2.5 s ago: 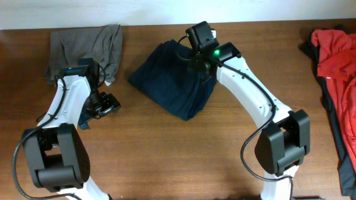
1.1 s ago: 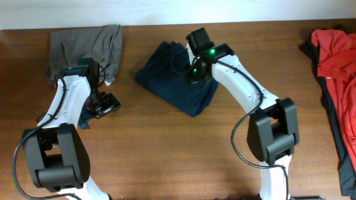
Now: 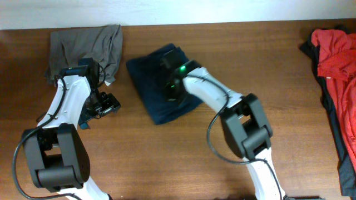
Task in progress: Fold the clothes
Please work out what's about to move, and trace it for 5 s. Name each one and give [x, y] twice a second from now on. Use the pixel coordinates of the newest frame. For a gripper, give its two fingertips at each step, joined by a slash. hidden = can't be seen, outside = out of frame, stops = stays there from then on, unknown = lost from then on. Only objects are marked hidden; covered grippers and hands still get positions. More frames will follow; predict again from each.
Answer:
folded navy garment: [164, 84] [158, 94] stops
robot's left gripper: [90, 128]/[114, 113] [90, 128]/[114, 113] [100, 120]/[116, 111] [106, 112]/[127, 104] [123, 111]/[143, 106] [126, 116]/[145, 112] [119, 108]/[141, 103] [123, 80]/[145, 76] [135, 70]/[140, 69] [140, 67]/[140, 67] [134, 70]/[137, 69]
robot's right gripper: [171, 99]/[171, 99] [154, 94]/[159, 94] [179, 66]/[179, 66] [170, 67]/[170, 67] [171, 73]/[171, 73] [178, 74]/[178, 74] [186, 70]/[186, 70] [184, 102]/[184, 102] [182, 112]/[182, 112] [183, 116]/[183, 116] [185, 119]/[186, 119]

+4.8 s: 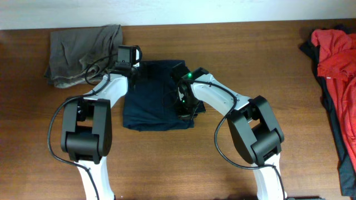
folded navy garment: [158, 96] [158, 96] [157, 96] [157, 96] [157, 96] [157, 96] [157, 96] [158, 96] [159, 96] [152, 87] [141, 71]
robot's left gripper: [140, 70]/[140, 70] [111, 61]/[136, 58] [102, 84]/[130, 81] [95, 108]/[124, 100] [87, 131]/[118, 124] [111, 112]/[137, 109] [113, 108]/[135, 106] [120, 103]/[140, 101] [127, 97]/[141, 97] [135, 99]/[135, 99] [129, 60]/[129, 60]
robot's right gripper: [185, 119]/[185, 119] [186, 118]/[186, 118] [190, 107]/[218, 105] [211, 117]/[243, 115] [226, 128]/[258, 130] [218, 146]/[246, 148] [216, 150]/[242, 154] stops

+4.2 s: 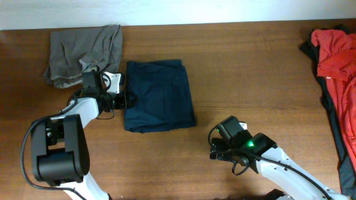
folded navy garment: [159, 96] [148, 80] [137, 65] [126, 49] [106, 41] [101, 47] [97, 54] [98, 59] [99, 59] [99, 59] [99, 55]
robot's left gripper: [129, 98]/[139, 97] [134, 89]/[135, 89] [125, 50]/[126, 50] [114, 39]/[115, 39] [84, 25]/[85, 25] [76, 32]/[77, 32] [62, 55]/[77, 53] [75, 73]/[95, 64] [81, 91]/[99, 79] [93, 84]/[103, 77] [103, 68]/[106, 64]

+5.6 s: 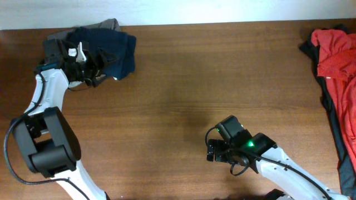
robot's left gripper: [110, 73]/[119, 57] [99, 72]/[111, 54] [49, 65]/[68, 52] [44, 71]/[65, 63] [53, 78]/[68, 72] [50, 88]/[66, 81] [32, 43]/[49, 38] [75, 47]/[88, 45] [74, 58]/[90, 56] [83, 41]/[101, 40] [107, 60]/[123, 60]

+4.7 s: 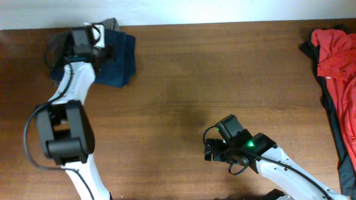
robot's left gripper: [99, 50]/[115, 50] [106, 58]/[123, 58] [68, 22]/[88, 21] [65, 60]/[85, 57] [40, 28]/[71, 25] [43, 54]/[84, 58] [77, 126]/[116, 136] [96, 137]/[128, 144] stops
robot's right gripper: [206, 152]/[231, 156] [206, 153]/[231, 156] [206, 153]/[231, 156] [206, 154]/[232, 157] [207, 155]/[232, 158] [214, 130]/[243, 131] [264, 160]/[291, 162] [287, 163]/[311, 167] [294, 159]/[320, 165] [294, 160]/[320, 167] [294, 137]/[321, 150]

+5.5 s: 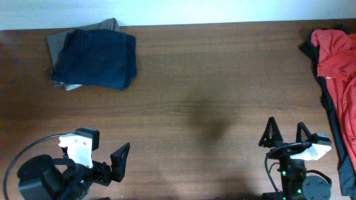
robot's left gripper: [97, 137]/[128, 145] [97, 137]/[128, 145] [97, 137]/[128, 145] [97, 137]/[128, 145] [97, 137]/[128, 145] [102, 140]/[132, 148] [113, 124]/[142, 137] [106, 120]/[134, 126] [109, 125]/[137, 132] [97, 126]/[127, 128] [96, 125]/[126, 128]
robot's right gripper: [272, 118]/[300, 123] [262, 113]/[289, 114] [253, 120]/[279, 121] stops

